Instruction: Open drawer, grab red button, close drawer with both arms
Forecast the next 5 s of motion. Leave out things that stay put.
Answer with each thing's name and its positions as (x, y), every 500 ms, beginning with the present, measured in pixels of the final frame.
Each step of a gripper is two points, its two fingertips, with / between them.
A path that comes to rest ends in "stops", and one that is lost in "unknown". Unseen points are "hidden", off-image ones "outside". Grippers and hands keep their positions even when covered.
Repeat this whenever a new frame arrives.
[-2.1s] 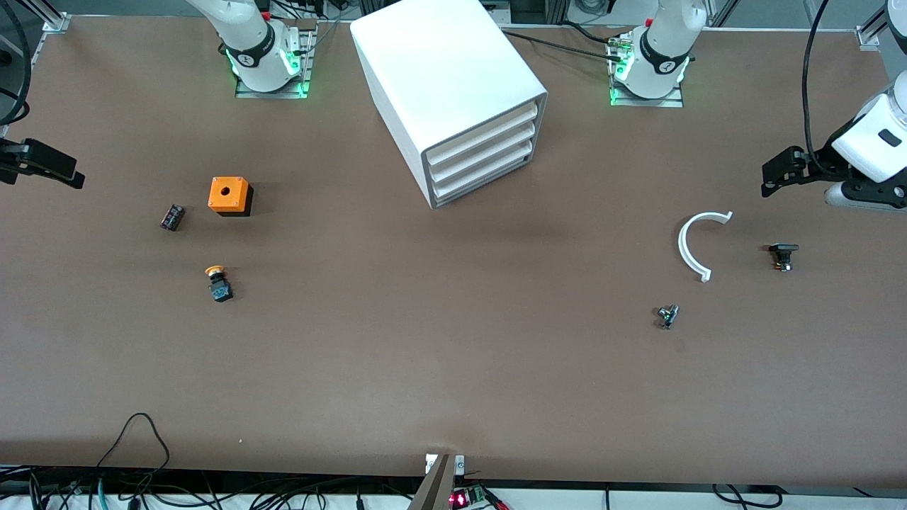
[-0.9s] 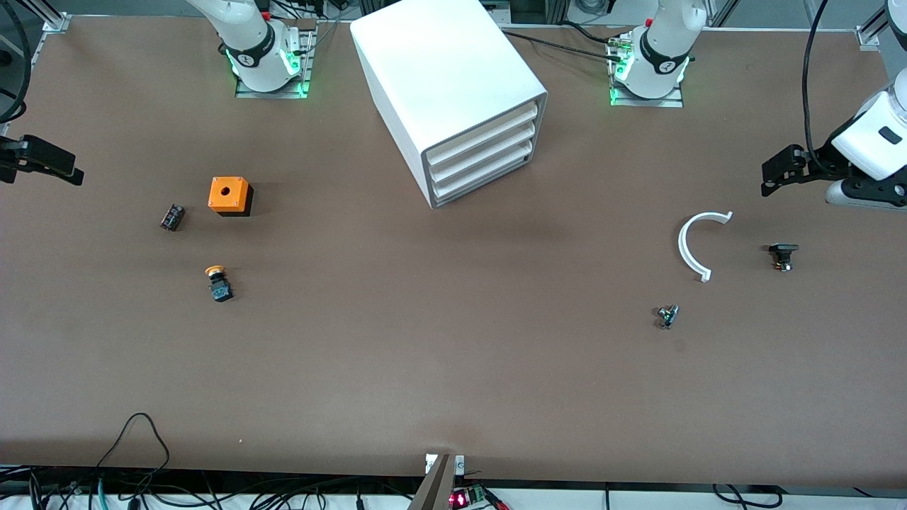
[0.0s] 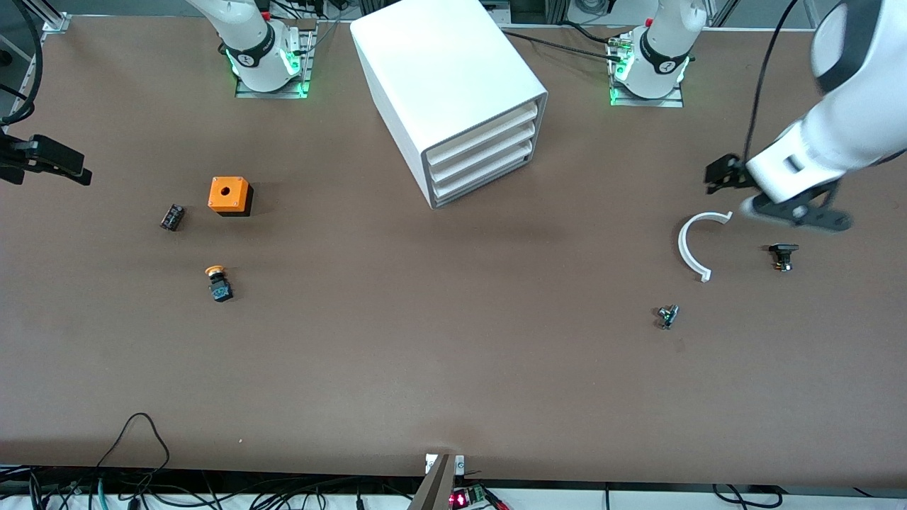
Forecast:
white drawer: (455, 105) (455, 105) (455, 105) (455, 105) (455, 105) (462, 115) (497, 171) (503, 184) stops
robot's left gripper: (712, 189)/(765, 200) (616, 199)/(651, 211) (558, 179)/(579, 191) (510, 156)/(531, 169) (499, 146)/(518, 159) (500, 149)/(507, 154) (546, 216)/(553, 219) (555, 232)/(578, 243) (650, 244)/(684, 261) (741, 195)/(791, 210) (751, 186)/(808, 189)
robot's right gripper: (25, 178)/(87, 180) (26, 179)/(89, 180) (28, 179)/(91, 180) (30, 179)/(93, 180) (29, 185)/(91, 186) (40, 193)/(101, 193) (45, 178)/(105, 177) (57, 183)/(115, 182) (115, 206)/(168, 202) (209, 232)/(257, 220) (324, 230)/(363, 202)

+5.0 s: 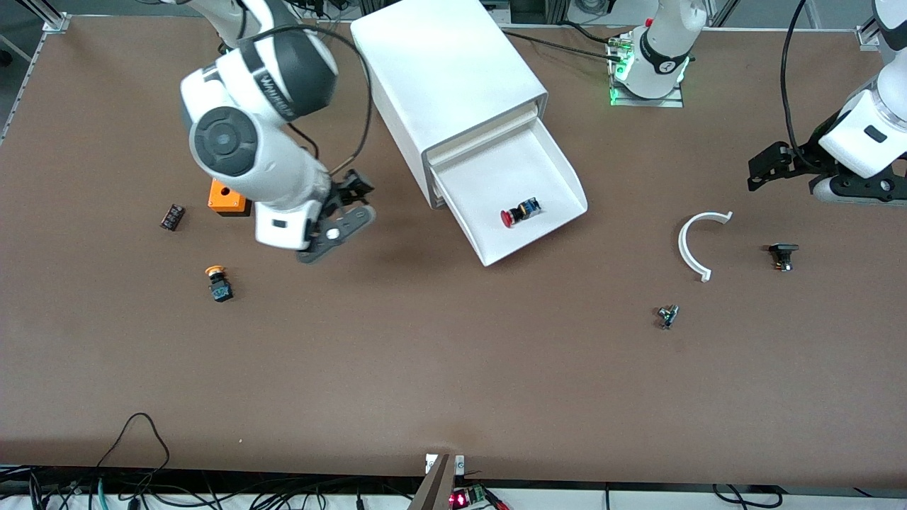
red push button: (520, 213) (520, 213) (520, 213) (520, 213) (520, 213) (520, 213) (520, 213) (523, 211) (516, 218) (447, 244) (373, 273)
robot's left gripper: (751, 186)/(808, 189) (755, 187)/(812, 189) (756, 187)/(813, 189) (757, 187)/(813, 189) (765, 189)/(821, 191) (766, 192)/(823, 193) (766, 193)/(823, 194) (764, 195)/(821, 196) (762, 197)/(820, 198) (720, 229)/(772, 227) (615, 279)/(654, 267)
robot's right gripper: (322, 230)/(361, 202) (432, 233)/(448, 190) (491, 209)/(488, 167) (508, 231)/(503, 192) (518, 233)/(511, 196) (522, 226)/(515, 196) (518, 223)/(514, 207) (520, 220)/(517, 208) (514, 228)/(513, 214) (420, 267)/(427, 253) (351, 285)/(361, 272)

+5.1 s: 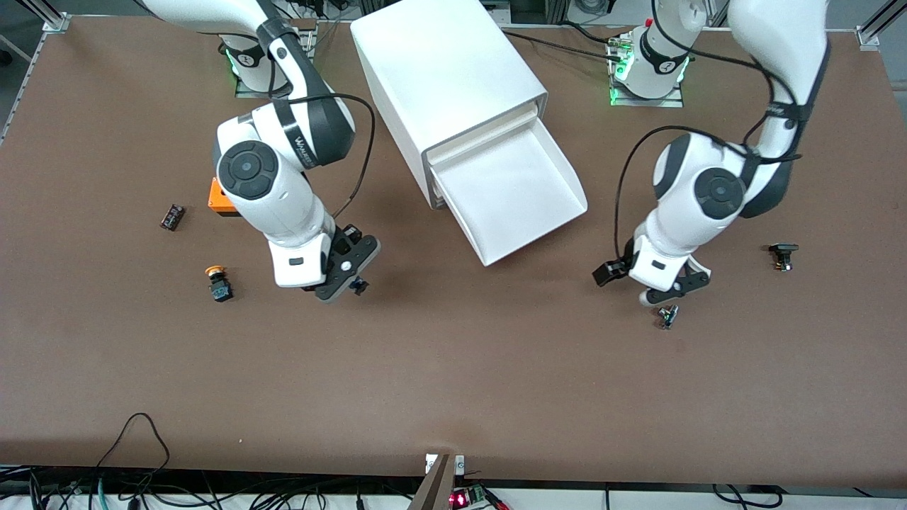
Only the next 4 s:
white drawer: (503, 184) (497, 176) (474, 139) (459, 113) (455, 105) stops
red push button: (353, 281) (305, 272) (271, 259) (269, 254) (276, 254) stops
robot's left gripper: (600, 282)/(636, 269) (541, 254)/(574, 239) (503, 209)/(539, 200) (473, 172)/(510, 169) (500, 209)/(537, 201) (606, 246)/(652, 242) (730, 210)/(786, 214) (775, 188)/(834, 196) (767, 186)/(826, 194)
robot's right gripper: (338, 282)/(349, 271) (291, 273)/(305, 267) (256, 252)/(270, 248) (260, 253)/(273, 250) (251, 254)/(281, 250) (236, 242)/(278, 241) (188, 235)/(237, 234) (111, 201)/(164, 204) (59, 182)/(116, 189)

